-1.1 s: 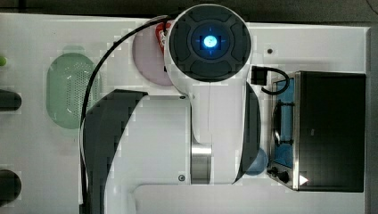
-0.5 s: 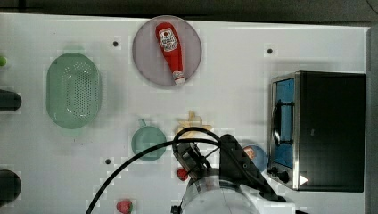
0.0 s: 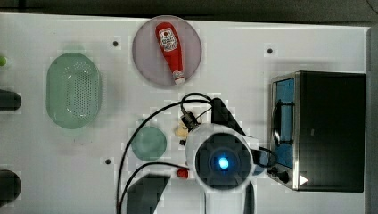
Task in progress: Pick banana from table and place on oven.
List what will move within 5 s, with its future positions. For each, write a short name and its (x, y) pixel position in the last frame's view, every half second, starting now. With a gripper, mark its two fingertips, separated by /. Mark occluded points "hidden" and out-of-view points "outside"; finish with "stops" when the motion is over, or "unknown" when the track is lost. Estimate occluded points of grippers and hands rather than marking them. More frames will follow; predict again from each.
peeled yellow toy banana: (193, 126) (193, 126) (193, 125) (193, 122) (194, 120) (198, 110) hidden (301, 102) (345, 113) hidden hidden
gripper: (212, 153)/(192, 125) (207, 152)/(191, 130) (204, 135)/(189, 114) (196, 144)/(183, 126) (188, 131)/(182, 124) (191, 127)/(184, 119) (206, 111)/(197, 99) (303, 126)/(294, 109) (359, 146)/(350, 134) (350, 151)/(330, 132) (332, 128)/(304, 107)

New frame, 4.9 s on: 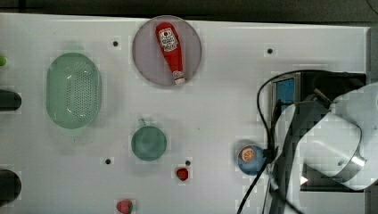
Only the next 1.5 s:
gripper: (338, 132)/(312, 111) (283, 128)/(256, 99) (215, 135)/(190, 98) (222, 157)/(201, 120)

